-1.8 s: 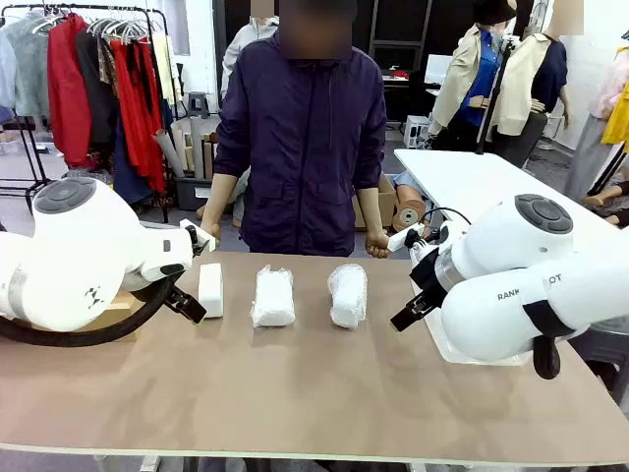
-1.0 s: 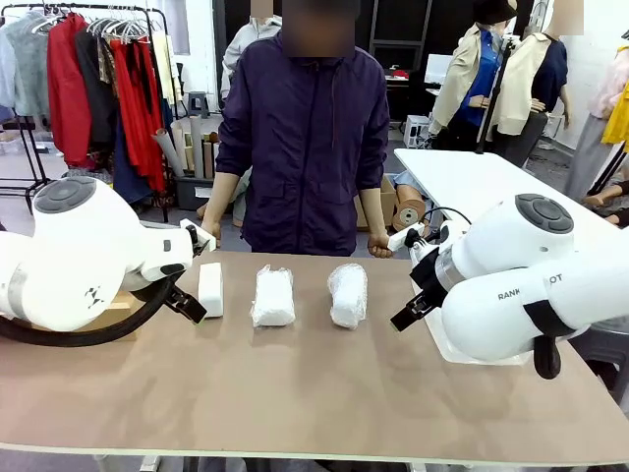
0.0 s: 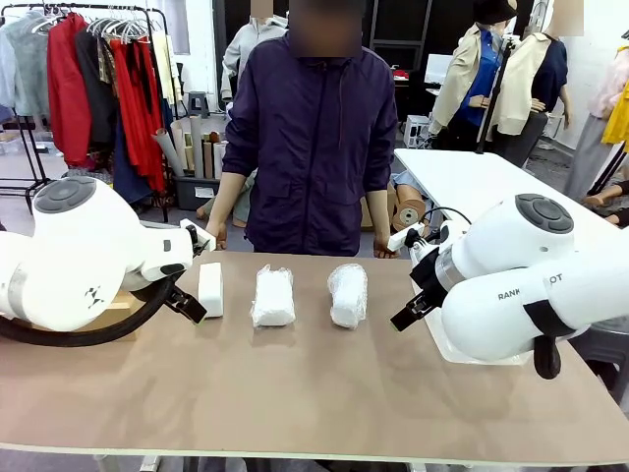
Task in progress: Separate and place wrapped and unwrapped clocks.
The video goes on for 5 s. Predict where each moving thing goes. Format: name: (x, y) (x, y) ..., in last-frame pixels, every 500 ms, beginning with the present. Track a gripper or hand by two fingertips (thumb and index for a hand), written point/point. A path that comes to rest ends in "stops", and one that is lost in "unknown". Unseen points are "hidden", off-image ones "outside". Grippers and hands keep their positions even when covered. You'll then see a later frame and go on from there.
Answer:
hand on the right: (375, 253)/(381, 258) (372, 253)/(378, 258) (372, 254)/(378, 258) (373, 253)/(379, 258) (368, 253)/(374, 258) (363, 253)/(370, 258) (363, 253)/(370, 258) (363, 253)/(370, 258) (363, 253)/(370, 258) (360, 253)/(366, 258) (354, 253)/(360, 258)
robot's left gripper: (199, 320)/(167, 299) (208, 328)/(179, 304) (192, 312)/(174, 286) (182, 275)/(179, 246) (185, 257)/(184, 227) (180, 260)/(184, 230) (159, 233)/(168, 210) (157, 221)/(163, 201) (149, 224)/(155, 205) (147, 220)/(153, 199) (148, 216)/(154, 195)
robot's right gripper: (425, 304)/(395, 325) (414, 311)/(383, 332) (397, 304)/(374, 321) (390, 252)/(379, 270) (385, 240)/(378, 260) (385, 240)/(379, 259) (399, 216)/(397, 234) (417, 196)/(417, 216) (419, 190)/(422, 211) (424, 194)/(428, 213) (429, 197)/(434, 215)

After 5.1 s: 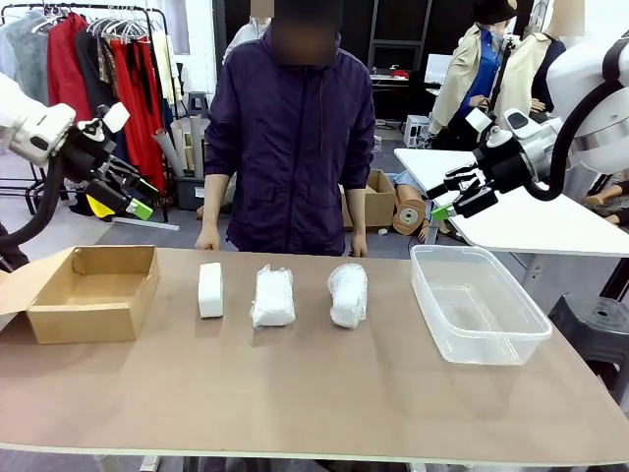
hand on the left: (216, 249)/(208, 253) (227, 230)/(218, 234) (234, 232)/(216, 250) (235, 229)/(217, 247) (237, 226)/(217, 245) (239, 224)/(219, 243) (241, 222)/(221, 241) stops
robot's left gripper: (149, 215)/(155, 195) (149, 215)/(156, 195) (149, 215)/(156, 195) (149, 215)/(156, 195) (159, 214)/(158, 197) (179, 207)/(171, 191) (138, 205)/(155, 182) stops
robot's right gripper: (430, 197)/(434, 215) (429, 197)/(434, 216) (429, 197)/(434, 216) (429, 197)/(434, 216) (429, 197)/(434, 216) (429, 197)/(434, 216) (429, 197)/(434, 216) (429, 197)/(434, 216) (392, 179)/(392, 192) (340, 152)/(323, 153) (306, 171)/(282, 178)

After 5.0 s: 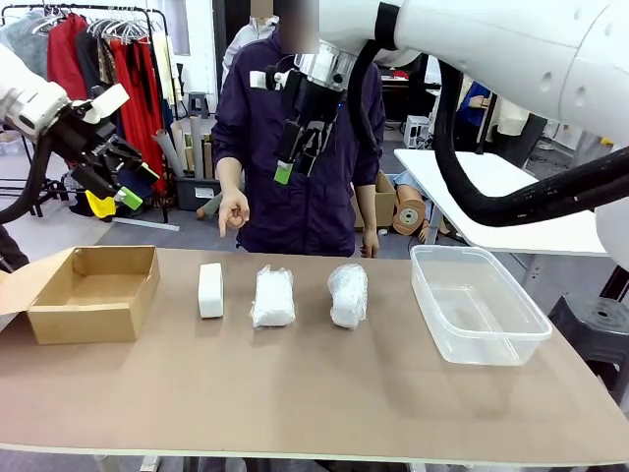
unwrapped white rectangular clock: (210, 290) (210, 290) (210, 290) (210, 290) (210, 290) (210, 290) (210, 290) (210, 290) (210, 290) (214, 289) (214, 256)
hand on the left: (243, 218)/(222, 237) (243, 217)/(222, 235) (242, 217)/(221, 234) (242, 219)/(222, 235) (244, 227)/(227, 240) (246, 238)/(233, 246) (247, 247)/(238, 252) (243, 247)/(235, 252) stops
robot's right gripper: (306, 171)/(282, 178) (303, 174)/(279, 180) (253, 224)/(213, 229) (235, 246)/(190, 248) (231, 259)/(187, 263) (231, 259)/(188, 263) (237, 279)/(194, 280) (233, 292)/(192, 294) (231, 290)/(198, 291) (227, 287)/(206, 288) (230, 256)/(208, 254)

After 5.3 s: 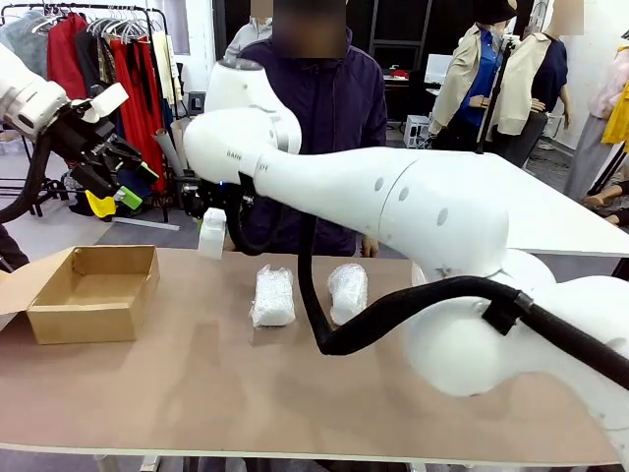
unwrapped white rectangular clock: (213, 232) (232, 196) (255, 162) (271, 144) (278, 142) (276, 143) (282, 143) (320, 144) (394, 149) (449, 190) (478, 237)
hand on the left: (238, 247)/(230, 252) (244, 248)/(236, 254) (242, 249)/(235, 255) (244, 249)/(237, 255) (259, 251)/(251, 256) stops
robot's right gripper: (225, 232)/(203, 228) (243, 201)/(216, 198) (269, 158)/(239, 156) (284, 140)/(254, 137) (291, 138)/(262, 135) (289, 139)/(260, 135) (289, 139)/(260, 136) (328, 142)/(299, 136) (412, 144)/(382, 138) (481, 187)/(451, 186) (495, 242)/(467, 241)

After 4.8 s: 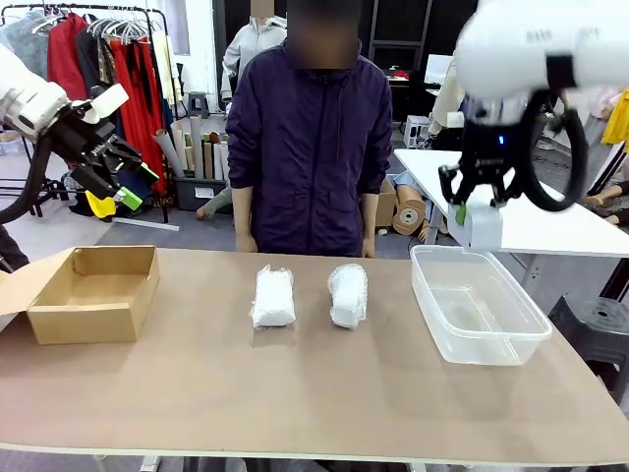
unwrapped white rectangular clock: (475, 225) (484, 255) (480, 257) (468, 263) (467, 274) (466, 291) (466, 305) stops
robot's right gripper: (490, 218)/(462, 219) (497, 250)/(470, 248) (494, 252)/(466, 250) (480, 260)/(456, 258) (478, 271)/(456, 269) (477, 290)/(455, 287) (478, 304)/(456, 302) (488, 306)/(453, 302) (499, 296)/(458, 291) (498, 289)/(456, 282) (496, 289)/(454, 282)

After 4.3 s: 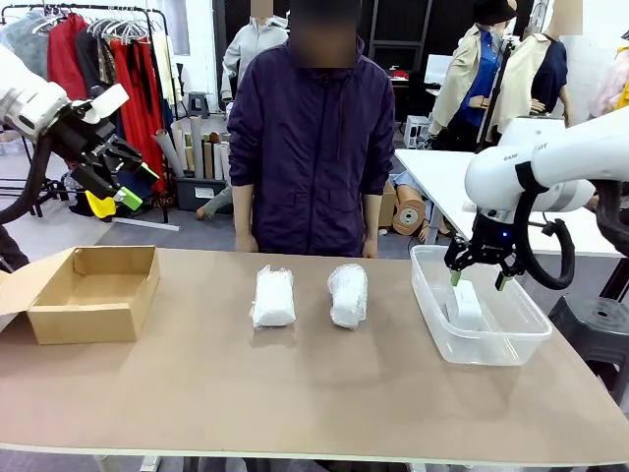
hand on the left: (257, 250)/(249, 256) (256, 250)/(248, 256) (256, 250)/(248, 256) (255, 251)/(247, 257) (254, 251)/(247, 257) (254, 251)/(246, 257) (250, 251)/(242, 256) (248, 251)/(237, 256) (247, 250)/(236, 255) (252, 246)/(242, 253) (276, 228)/(267, 246)
hand on the right: (364, 255)/(370, 260) (364, 255)/(370, 260) (364, 255)/(370, 260) (364, 256)/(369, 261) (363, 256)/(369, 261) (363, 256)/(369, 261) (356, 255)/(362, 260) (348, 254)/(354, 259) (345, 254)/(351, 259) stops
robot's right gripper: (499, 288)/(457, 283) (497, 289)/(455, 282) (484, 266)/(447, 266) (441, 217)/(417, 225) (411, 202)/(410, 208) (419, 193)/(427, 210) (418, 195)/(427, 212) (409, 192)/(418, 208) stops

